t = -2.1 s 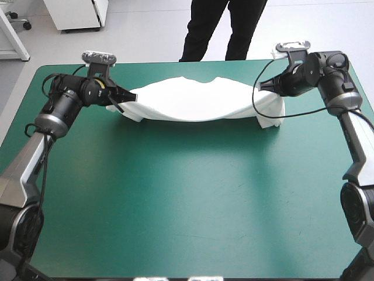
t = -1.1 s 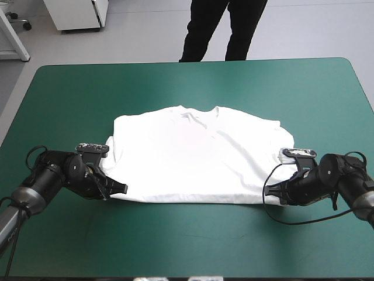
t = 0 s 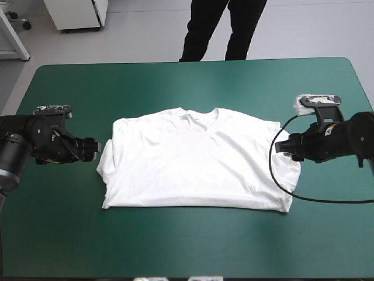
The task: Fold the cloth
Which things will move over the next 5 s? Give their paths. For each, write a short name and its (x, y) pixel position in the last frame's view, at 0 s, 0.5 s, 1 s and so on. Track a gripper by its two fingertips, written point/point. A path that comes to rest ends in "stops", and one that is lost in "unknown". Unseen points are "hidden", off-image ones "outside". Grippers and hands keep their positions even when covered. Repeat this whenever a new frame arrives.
left gripper: (73, 159)/(91, 156) (90, 171)/(106, 169) (101, 169)/(110, 167) (114, 156)/(118, 155) (133, 155)/(135, 154) (138, 160)/(154, 161) (131, 142)/(154, 147) (120, 131)/(142, 135) (118, 131)/(139, 136) stops
right gripper: (293, 159)/(313, 160) (296, 160)/(316, 161) (296, 160)/(316, 161) (297, 161)/(317, 162) (297, 162)/(317, 163) (297, 162)/(317, 163) (299, 157)/(319, 159) (297, 151)/(317, 154) (290, 157)/(309, 160) (290, 160)/(300, 161) (275, 158)/(279, 159)

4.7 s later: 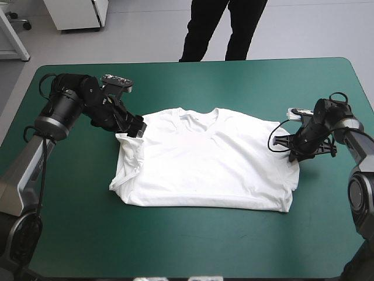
left gripper: (117, 131)/(138, 136) (117, 131)/(138, 136) (116, 131)/(137, 136) (108, 138)/(129, 141) (102, 168)/(122, 171) (106, 182)/(123, 183) (110, 194)/(124, 196) (117, 196)/(120, 196) stops
right gripper: (290, 161)/(296, 162) (265, 156)/(267, 157) (243, 162)/(249, 162) (249, 155)/(270, 153) (271, 152)/(292, 150) (273, 154)/(295, 152) (276, 156)/(297, 155) (277, 165)/(298, 165) (276, 193)/(296, 193) (276, 202)/(292, 203) (277, 202)/(281, 203)

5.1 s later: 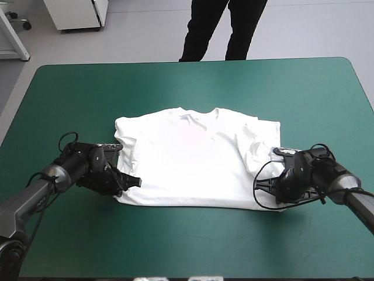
white T-shirt: (201, 161) (202, 137) (201, 128) (200, 124) stops
left gripper: (117, 196)/(120, 196) (121, 147)/(124, 147) (129, 123)/(132, 123) (135, 109)/(140, 110) (126, 105)/(140, 106) (139, 109)/(153, 110) (168, 121)/(176, 122) (192, 132)/(195, 132) stops
right gripper: (277, 203)/(280, 203) (280, 149)/(283, 150) (276, 124)/(279, 125) (270, 109)/(277, 111) (267, 107)/(284, 109) (270, 103)/(289, 106) (274, 102)/(293, 105) (277, 104)/(296, 107) (274, 121)/(291, 127) (263, 129)/(277, 133) (260, 130)/(263, 131)

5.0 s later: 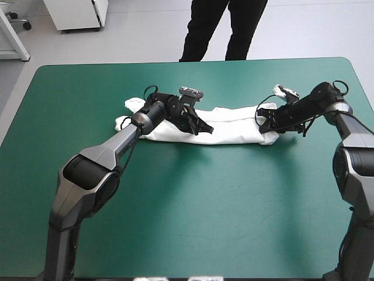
white T-shirt: (199, 124) (192, 118) (186, 113) (182, 113) (170, 115) (165, 121) (164, 121) (164, 121) (164, 121) (166, 120) (190, 120)
left gripper: (192, 132)/(195, 132) (193, 133)/(196, 133) (188, 130)/(191, 130) (149, 120)/(152, 121) (85, 149)/(89, 151) (21, 200)/(25, 204) (54, 181)/(58, 185) (61, 177)/(64, 181) stops
right gripper: (260, 131)/(264, 132) (240, 112)/(242, 113) (223, 96)/(225, 98) (216, 95)/(218, 97) (184, 98)/(186, 100) (153, 109)/(156, 111) (172, 111)/(188, 110) (196, 109)/(213, 110) (198, 124)/(212, 124) (201, 125)/(204, 125) (224, 124)/(227, 125)

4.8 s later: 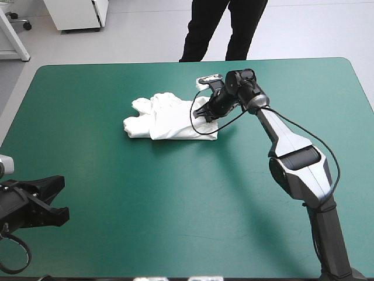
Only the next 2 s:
white T-shirt: (172, 118) (228, 124) (273, 131) (303, 138) (320, 142)
right gripper: (207, 121)/(210, 122) (264, 130)/(267, 131) (310, 139)/(312, 140) (337, 148)/(340, 149) (353, 153)/(356, 154)

